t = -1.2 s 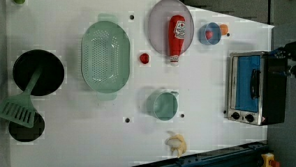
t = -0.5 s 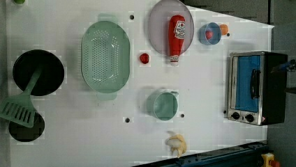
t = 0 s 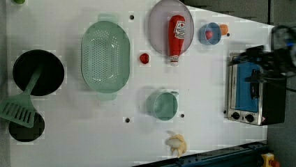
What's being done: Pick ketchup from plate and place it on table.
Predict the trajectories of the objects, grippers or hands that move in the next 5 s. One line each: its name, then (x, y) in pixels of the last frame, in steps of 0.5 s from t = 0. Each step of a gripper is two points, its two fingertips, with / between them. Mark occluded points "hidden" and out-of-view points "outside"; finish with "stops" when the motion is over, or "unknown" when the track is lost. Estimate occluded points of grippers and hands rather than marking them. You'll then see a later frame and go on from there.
red ketchup bottle: (176, 38) (176, 38) (176, 38) (176, 38) (176, 38) (177, 35) (186, 32) (211, 32) (236, 45) (221, 75) (202, 93)
black robot gripper: (229, 64)/(244, 80) (203, 57)/(219, 68) (186, 47)/(201, 55) (174, 41)/(189, 46) (168, 39)/(184, 43) (167, 36)/(181, 39) (176, 33)/(189, 35) (199, 31)/(214, 34) (224, 43)/(238, 45) (211, 74)/(224, 76) (193, 91)/(205, 94)

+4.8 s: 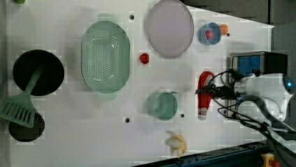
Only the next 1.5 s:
red ketchup bottle: (205, 94) (197, 92) (193, 92) (193, 92)
black robot gripper: (195, 92)/(208, 94) (189, 90)/(201, 94) (198, 82)/(212, 90) (241, 60)/(254, 77)

